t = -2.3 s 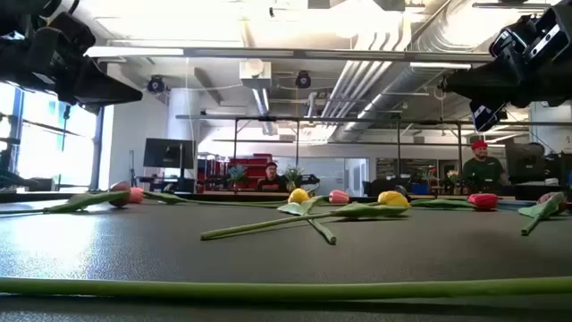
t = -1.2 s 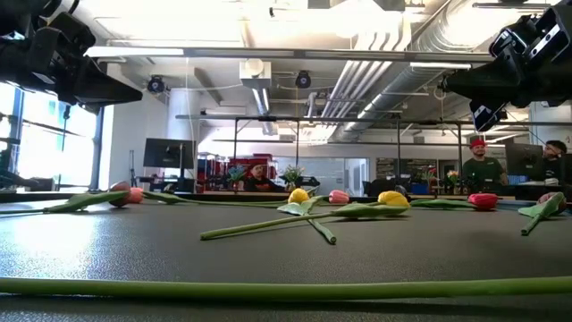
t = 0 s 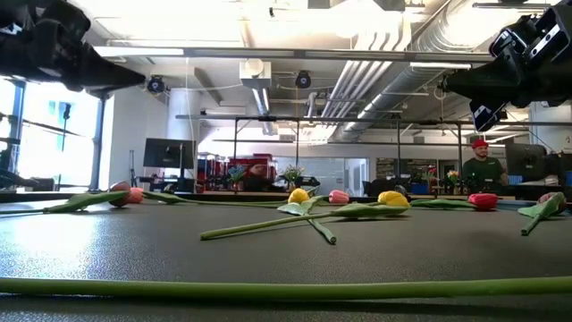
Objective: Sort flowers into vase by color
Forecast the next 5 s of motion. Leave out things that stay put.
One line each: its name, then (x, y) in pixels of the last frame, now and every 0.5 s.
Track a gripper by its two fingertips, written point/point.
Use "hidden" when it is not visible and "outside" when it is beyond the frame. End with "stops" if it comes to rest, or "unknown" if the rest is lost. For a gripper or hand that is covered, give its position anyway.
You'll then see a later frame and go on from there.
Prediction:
left gripper: (145, 80)/(144, 77) (147, 66)/(146, 62) (155, 73)/(154, 69) (172, 108)/(171, 105) (175, 133)/(175, 129) (180, 145)/(179, 142) (186, 143)/(185, 140) (188, 149)/(187, 145) (191, 143)/(191, 140) stops
right gripper: (442, 84)/(442, 89) (435, 92)/(436, 96) (430, 82)/(432, 85) (416, 126)/(418, 128) (407, 153)/(411, 155) (401, 172)/(408, 175) (389, 178)/(402, 185) (382, 185)/(398, 194) (431, 201)/(455, 205) (509, 195)/(532, 194) (528, 215)/(560, 210)

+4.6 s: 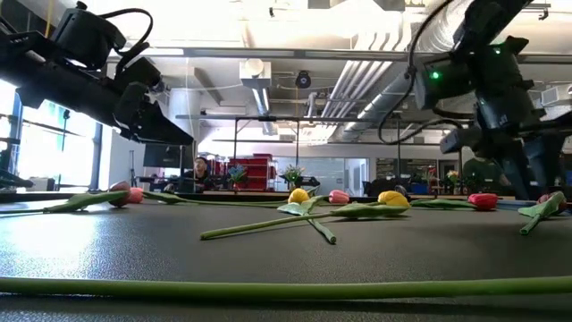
pink tulip with green stem: (543, 210) (543, 210) (522, 209) (493, 174) (474, 115) (472, 41) hidden hidden hidden hidden hidden
right gripper: (525, 202)/(549, 199) (529, 220)/(564, 215) (529, 221)/(540, 217) (480, 171)/(488, 171) (454, 108)/(460, 111) (461, 42)/(467, 46) outside outside outside outside outside

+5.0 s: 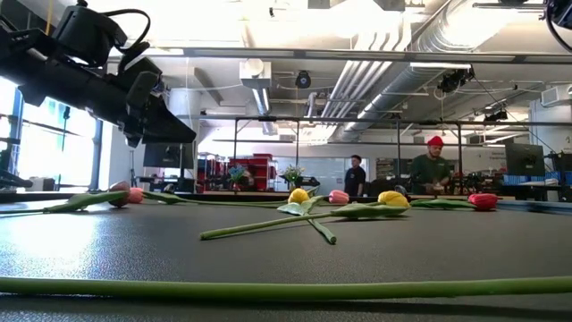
left gripper: (195, 140)/(196, 135) (195, 139)/(196, 135) (195, 139)/(196, 135) (194, 140)/(195, 137) (191, 145)/(192, 141) (188, 149)/(189, 146) (189, 151)/(190, 147) (221, 154)/(223, 150) (269, 169)/(272, 165) (281, 192)/(285, 188) (274, 202)/(278, 198)
right gripper: outside outside outside outside outside outside (323, 104)/(337, 109) (320, 121)/(331, 127) (344, 134)/(355, 137) (357, 137)/(368, 139) (356, 137)/(368, 138)

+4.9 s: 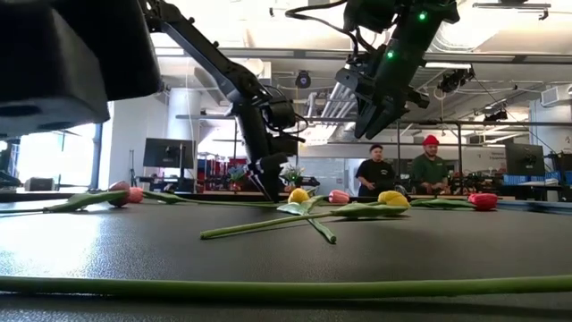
pink tulip with green stem: (288, 199) (286, 193) (283, 178) (276, 139) (269, 102) (266, 75) (261, 60) (256, 54) (347, 55) hidden hidden
left gripper: (274, 203)/(279, 199) (270, 196)/(274, 193) (267, 181)/(269, 179) (265, 146)/(267, 143) (264, 111)/(265, 107) (270, 70)/(270, 65) (272, 47)/(272, 43) (272, 37)/(272, 31) (271, 58)/(271, 52) (271, 68)/(271, 62) (271, 73)/(271, 68)
right gripper: (357, 137)/(368, 139) (355, 135)/(367, 137) (354, 133)/(366, 135) (332, 100)/(344, 106) (304, 60)/(316, 69) (274, 41)/(288, 56) (273, 21)/(288, 36) (279, 8)/(287, 15) (345, 28)/(350, 34) outside outside

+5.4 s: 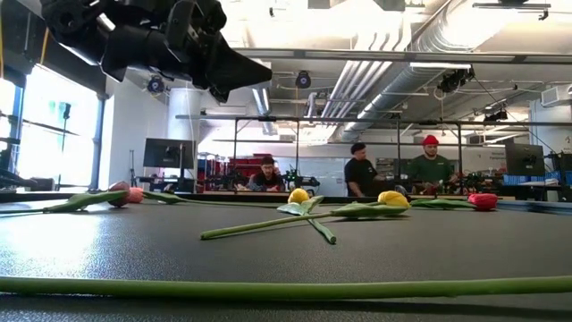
pink tulip with green stem: (191, 199) (191, 199) (191, 199) (191, 199) (191, 199) (191, 199) (191, 199) (189, 200) (188, 200) (186, 200) (179, 165)
left gripper: (271, 78)/(271, 72) (271, 83)/(271, 77) (271, 85)/(271, 80) (271, 85)/(271, 80) (254, 108)/(255, 103) (237, 131)/(240, 127) (221, 154)/(224, 150) (206, 171)/(209, 168) (191, 189)/(194, 186) (176, 207)/(179, 204) (174, 169)/(178, 167)

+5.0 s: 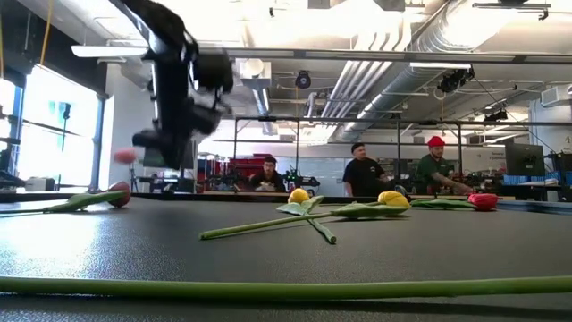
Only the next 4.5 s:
pink tulip with green stem: (179, 165) (218, 97) (270, 38) (325, 26) (344, 42) (336, 51) hidden hidden hidden hidden
left gripper: (174, 169)/(178, 167) (216, 98)/(219, 96) (256, 37)/(259, 34) (303, 16)/(307, 13) (306, 14)/(309, 10) (299, 25)/(302, 11) (305, 67)/(306, 57) (308, 86)/(309, 78) stops
right gripper: outside outside (325, 23)/(327, 27) (309, 31)/(314, 35) (311, 17)/(315, 29) (319, 35)/(324, 41) outside outside outside outside

